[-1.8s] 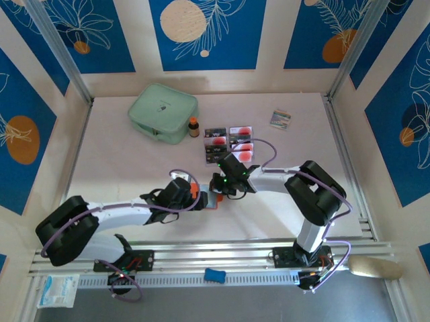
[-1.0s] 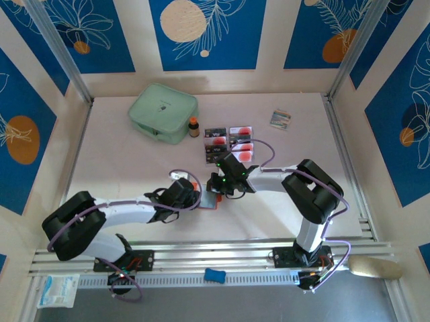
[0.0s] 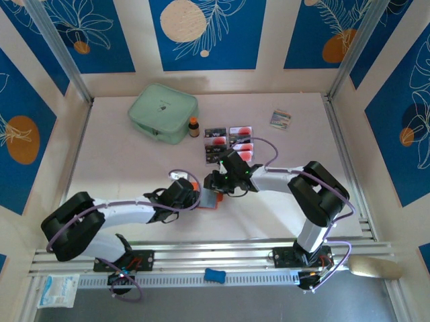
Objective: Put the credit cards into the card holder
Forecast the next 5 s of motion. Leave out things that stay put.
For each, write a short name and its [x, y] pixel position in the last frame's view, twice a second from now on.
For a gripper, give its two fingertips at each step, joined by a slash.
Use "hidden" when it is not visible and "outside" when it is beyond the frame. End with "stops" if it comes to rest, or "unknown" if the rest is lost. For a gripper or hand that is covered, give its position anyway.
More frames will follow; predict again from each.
robot's left gripper: [183, 196]/[196, 196] [169, 191]/[191, 190] [155, 194]/[178, 192] [153, 194]/[177, 192] [158, 194]/[182, 195] [157, 199]/[180, 197] stops
robot's right gripper: [206, 186]/[211, 187] [194, 181]/[202, 184] [186, 184]/[194, 186] [186, 184]/[195, 187] [185, 182]/[193, 185] [205, 170]/[214, 172] [213, 145]/[221, 141] [214, 153]/[220, 147] [216, 153]/[221, 147] [217, 155]/[221, 149] [219, 156]/[220, 154]

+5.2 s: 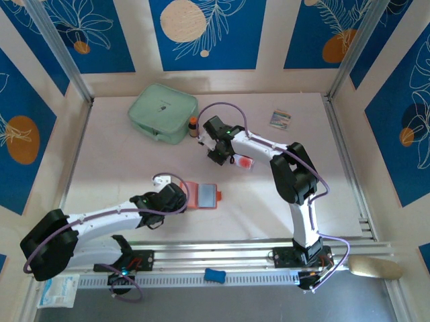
black credit card: [216, 158] [216, 156] [215, 156] [210, 156] [211, 158] [215, 171] [211, 182] [203, 185] [200, 189] stops
robot's left gripper: [155, 199]/[179, 198] [156, 199]/[180, 198] [155, 200]/[179, 199] [155, 197]/[179, 196] [161, 184]/[186, 185] [164, 184]/[188, 188] [160, 188]/[185, 193] [155, 195]/[179, 198] [154, 198]/[178, 199] [152, 200]/[176, 201] [155, 195]/[180, 195]
robot's right gripper: [219, 155]/[220, 154] [219, 155]/[221, 153] [219, 153]/[219, 153] [214, 151]/[214, 150] [215, 154]/[215, 154] [225, 169]/[225, 169] [215, 180]/[215, 180] [206, 183]/[207, 183] [205, 186]/[205, 186] stops

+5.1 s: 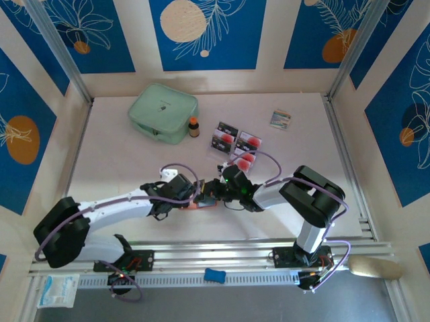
black credit card: [199, 191] [198, 192] [199, 194] [199, 195] [198, 195] [195, 195] [193, 196] [191, 196] [189, 197] stops
robot's left gripper: [157, 194]/[181, 195] [155, 198]/[179, 199] [155, 198]/[179, 200] [155, 198]/[179, 200] [155, 198]/[180, 200] [155, 199]/[179, 199] [153, 201]/[177, 201] [153, 201]/[177, 200] [148, 199]/[173, 196] [145, 203]/[169, 200] [146, 203]/[170, 201]
robot's right gripper: [203, 189]/[204, 189] [203, 190]/[203, 190] [203, 192]/[203, 192] [204, 193]/[204, 193] [203, 194]/[203, 194] [199, 193]/[203, 195] [201, 187]/[204, 188] [197, 193]/[197, 193] [193, 193]/[194, 193] [194, 192]/[194, 192] [191, 197]/[192, 197]

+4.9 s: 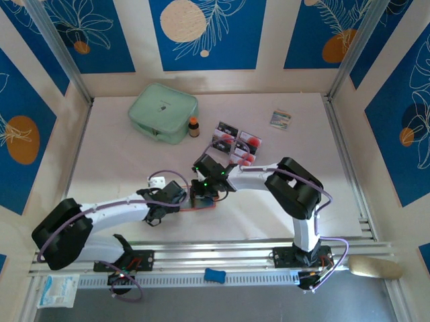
orange card holder with clear sleeves: [196, 197] [195, 198] [195, 197] [195, 197] [203, 196] [208, 195] stops
black credit card: [187, 198] [185, 199] [185, 198] [186, 197] [193, 196] [198, 195] stops
robot's left gripper: [146, 203]/[170, 201] [146, 203]/[170, 201] [147, 201]/[171, 198] [144, 195]/[169, 191] [145, 193]/[170, 190] [153, 192]/[178, 191] [160, 188]/[185, 188] [159, 186]/[183, 186] [158, 186]/[183, 186] [161, 184]/[185, 183] [184, 186]/[208, 184]
robot's right gripper: [192, 197]/[193, 197] [190, 197]/[190, 197] [197, 186]/[203, 186] [213, 190]/[222, 188] [228, 190]/[229, 190] [228, 186]/[229, 186] [210, 190]/[210, 189] [206, 191]/[207, 191] [204, 192]/[204, 192] [205, 187]/[205, 187] [215, 183]/[216, 183]

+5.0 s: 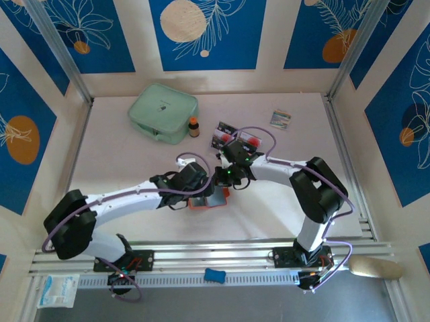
robot's left gripper: [185, 186]/[208, 185] [186, 192]/[210, 190] [182, 193]/[206, 193] [179, 195]/[202, 196] [178, 195]/[202, 196] [176, 194]/[200, 194] [170, 191]/[194, 191] [154, 191]/[179, 188] [149, 194]/[174, 190] [153, 195]/[177, 191] [165, 188]/[189, 186]
robot's right gripper: [215, 183]/[216, 183] [216, 187]/[216, 187] [213, 189]/[213, 189] [214, 186]/[217, 186] [213, 188]/[217, 189] [209, 189]/[213, 190] [205, 187]/[213, 190] [190, 188]/[199, 190] [186, 194]/[195, 197] [190, 186]/[199, 189] [211, 182]/[221, 183]

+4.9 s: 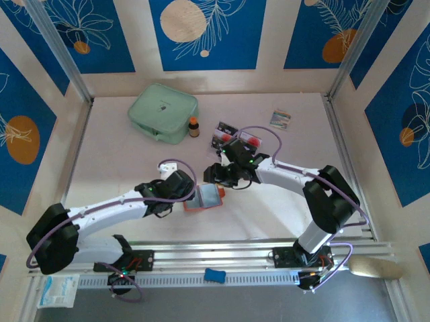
orange card holder with clear sleeves: [202, 197] [202, 197] [209, 196] [214, 197] stops
black credit card: [192, 199] [192, 198] [199, 196] [204, 195] stops
robot's left gripper: [163, 188]/[187, 186] [168, 187]/[193, 185] [172, 188]/[196, 187] [173, 188]/[196, 187] [172, 186]/[196, 186] [171, 187]/[195, 186] [168, 188]/[192, 187] stops
robot's right gripper: [205, 180]/[215, 182] [223, 189]/[231, 189] [236, 192]/[236, 192] [237, 170]/[247, 170] [237, 156]/[244, 154] [236, 160]/[242, 156] [239, 161]/[244, 157] [240, 154]/[245, 151] [241, 157]/[246, 154] [241, 159]/[243, 157] [239, 159]/[239, 159]

